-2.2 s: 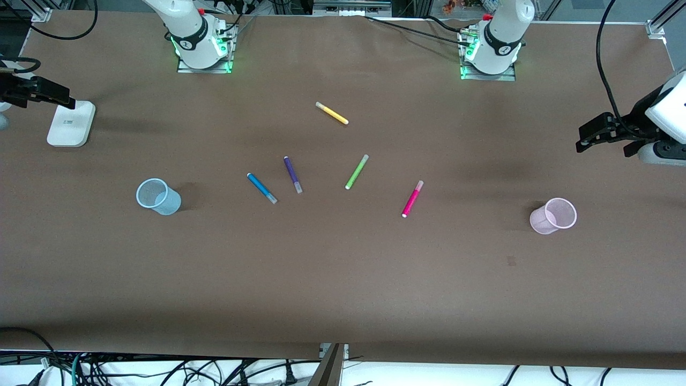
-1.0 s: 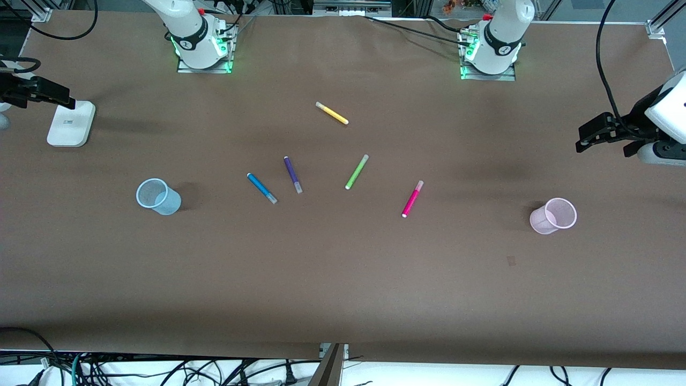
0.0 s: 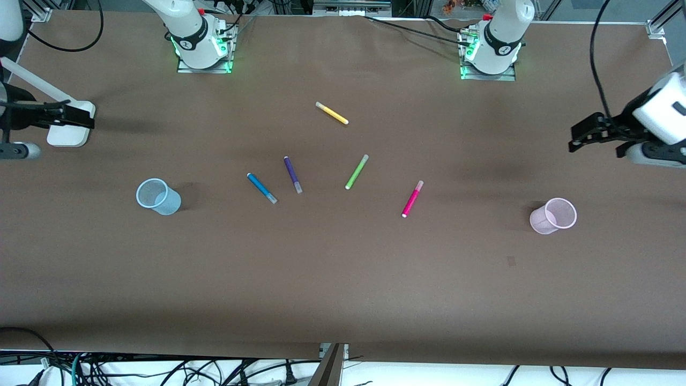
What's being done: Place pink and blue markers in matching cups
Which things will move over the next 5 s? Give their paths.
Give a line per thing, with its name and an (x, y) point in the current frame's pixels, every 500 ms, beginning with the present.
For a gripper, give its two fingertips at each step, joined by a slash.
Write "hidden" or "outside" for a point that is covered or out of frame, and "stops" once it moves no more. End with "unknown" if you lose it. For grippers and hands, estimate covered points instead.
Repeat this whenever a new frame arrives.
pink marker: (413, 198) (413, 198) (413, 198) (413, 198) (413, 198) (415, 199) (433, 200) hidden hidden hidden hidden
robot's left gripper: (569, 148)/(612, 153) (485, 163)/(524, 176) (429, 183)/(460, 198) (410, 192)/(437, 204) (406, 189)/(431, 201) (414, 192)/(423, 195) (430, 191)/(435, 192) (513, 175)/(519, 178) (604, 171)/(610, 175) (607, 195)/(612, 200) (592, 205)/(596, 210)
robot's right gripper: (51, 125)/(92, 125) (99, 150)/(138, 145) (155, 181)/(190, 173) (199, 196)/(228, 180) (234, 199)/(260, 182) (242, 206)/(267, 191) (250, 204)/(275, 190) (257, 203)/(279, 190) (264, 201)/(273, 196) (260, 203)/(264, 201) (195, 201)/(200, 197)

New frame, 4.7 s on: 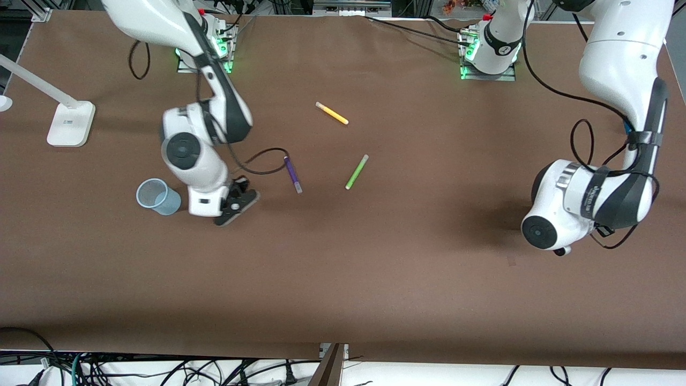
robot's left gripper: (603, 203)/(607, 208) (591, 204)/(595, 209) (586, 203)/(590, 208) (578, 193)/(595, 216) (553, 183)/(585, 208) (542, 162)/(586, 175) (543, 167)/(585, 176) (539, 160)/(582, 167) (555, 152)/(597, 158) (574, 145)/(617, 152) (570, 144)/(613, 152)
robot's right gripper: (234, 206)/(238, 203) (187, 201)/(191, 196) (167, 197)/(170, 192) (163, 193)/(165, 188) (161, 191)/(162, 186) (162, 194)/(163, 188) (162, 197)/(163, 191) (153, 210)/(157, 185) (129, 211)/(136, 179) (96, 195)/(113, 173) (85, 181)/(108, 166)

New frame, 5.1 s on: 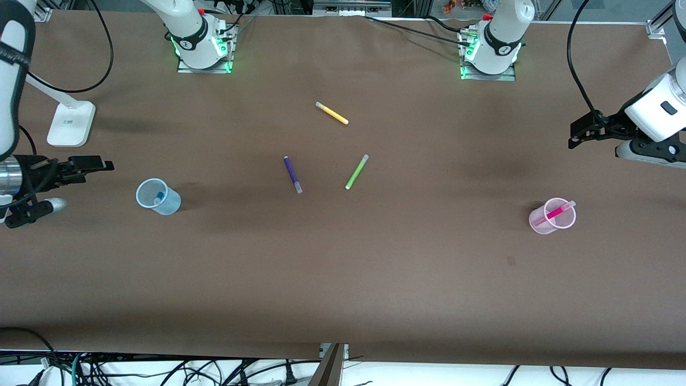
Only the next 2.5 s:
robot's right gripper: (85, 178)/(111, 166) (104, 158)/(140, 155) (79, 116)/(118, 114) (47, 88)/(91, 88) (60, 89)/(105, 88) (41, 93)/(86, 93)

